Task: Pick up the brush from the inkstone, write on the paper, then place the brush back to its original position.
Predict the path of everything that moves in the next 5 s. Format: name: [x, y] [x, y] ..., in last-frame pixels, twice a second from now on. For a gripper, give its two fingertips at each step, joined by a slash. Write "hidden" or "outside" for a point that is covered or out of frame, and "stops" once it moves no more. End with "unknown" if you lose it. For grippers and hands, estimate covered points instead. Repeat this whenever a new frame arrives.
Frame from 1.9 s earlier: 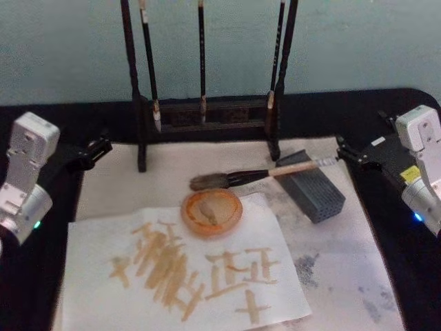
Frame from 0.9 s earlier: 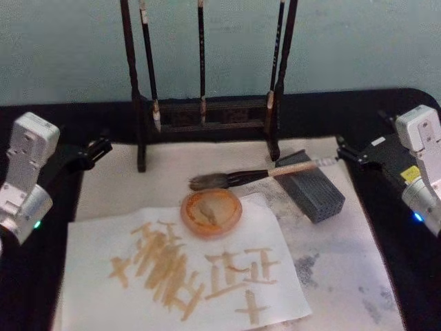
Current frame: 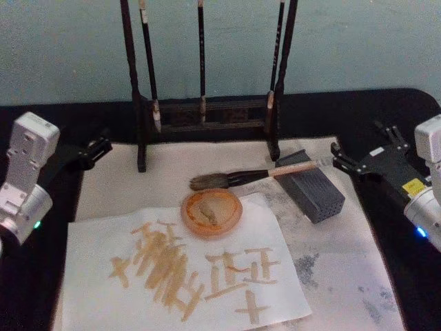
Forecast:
dark gray perforated block: [310, 186] [310, 186] [310, 186] [310, 186] [310, 186] [310, 186] [308, 187] [305, 189] [302, 190] stops
robot's right gripper: [334, 149]/[374, 129] [322, 159]/[360, 144] [321, 163]/[355, 156] [320, 167]/[348, 169] [318, 164]/[342, 170] [307, 161]/[328, 169] [302, 159]/[321, 168] [299, 159]/[316, 170] [297, 161]/[312, 173] [297, 160]/[314, 171] [298, 160]/[315, 170]

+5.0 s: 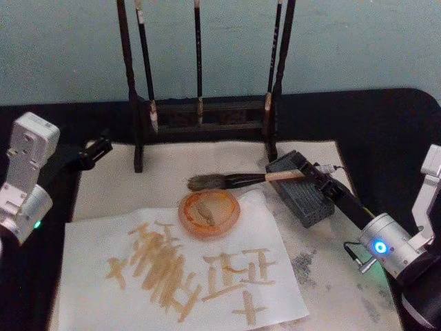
large calligraphy brush: [256, 178] [257, 179] [257, 179] [257, 179] [257, 179] [257, 179] [257, 179] [256, 179] [256, 179] [252, 177] [243, 176]
robot's right gripper: [298, 160]/[315, 170] [303, 159]/[322, 169] [309, 160]/[327, 170] [309, 161]/[328, 171] [308, 162]/[327, 172] [309, 163]/[329, 172] [311, 163]/[325, 170] [317, 167]/[321, 169] [317, 167]/[321, 169] [313, 163]/[318, 165] [294, 161]/[298, 162]

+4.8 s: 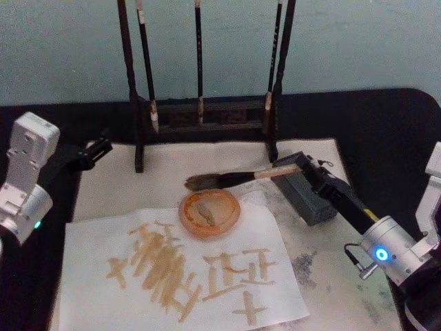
large calligraphy brush: [247, 176] [236, 177] [236, 175] [235, 174] [229, 175] [217, 180] [208, 187] [203, 198] [197, 211] [196, 219] [206, 216]
robot's right gripper: [301, 161]/[306, 163] [290, 160]/[294, 161] [292, 157]/[297, 157] [291, 150]/[296, 150] [284, 142]/[289, 142] [259, 138]/[264, 138] [242, 138]/[248, 135] [223, 147]/[230, 143] [206, 161]/[214, 155] [201, 167]/[208, 161] [218, 165]/[225, 160]

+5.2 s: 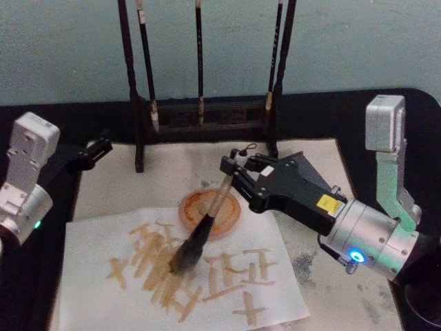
large calligraphy brush: [209, 215] [227, 212] [217, 217] [209, 232] [209, 240] [221, 234] [234, 220] [233, 204] [230, 176] [233, 151] [241, 144]
robot's right gripper: [227, 164]/[234, 158] [244, 160]/[251, 154] [229, 160]/[236, 154] [200, 170]/[207, 164] [206, 181]/[213, 175] [232, 171]/[238, 166] [250, 162]/[256, 157] [241, 143]/[248, 138] [241, 107]/[248, 104] [248, 82]/[255, 80] [259, 78]/[266, 77]

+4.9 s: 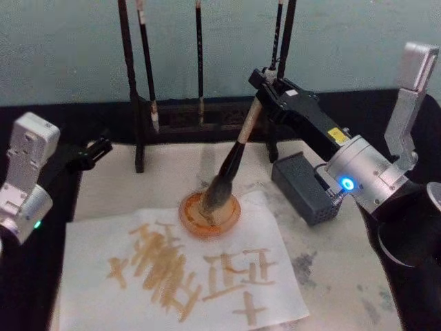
large calligraphy brush: [240, 143] [244, 146] [249, 150] [253, 155] [259, 159] [264, 162] [265, 166] [265, 171] stops
robot's right gripper: [258, 77]/[265, 76] [264, 81]/[270, 81] [265, 91]/[272, 90] [270, 103]/[276, 103] [281, 107]/[287, 106] [288, 112]/[295, 111] [292, 123]/[300, 123] [298, 130]/[305, 130] [300, 134]/[308, 134] [296, 134]/[308, 134] [289, 134]/[317, 133]

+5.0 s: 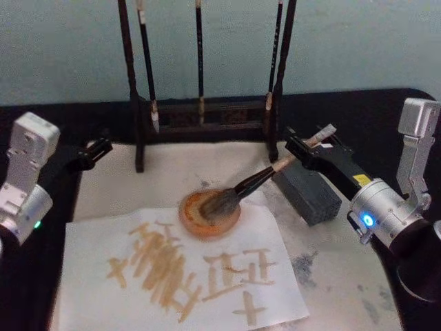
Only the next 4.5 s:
large calligraphy brush: [268, 172] [274, 179] [275, 181] [276, 184] stops
robot's right gripper: [289, 134]/[317, 133] [298, 147]/[335, 145] [308, 156]/[345, 154] [314, 154]/[350, 152] [323, 146]/[360, 144] [327, 139]/[366, 133] [305, 143]/[348, 124] [278, 166]/[319, 139] [276, 168]/[317, 140] unknown

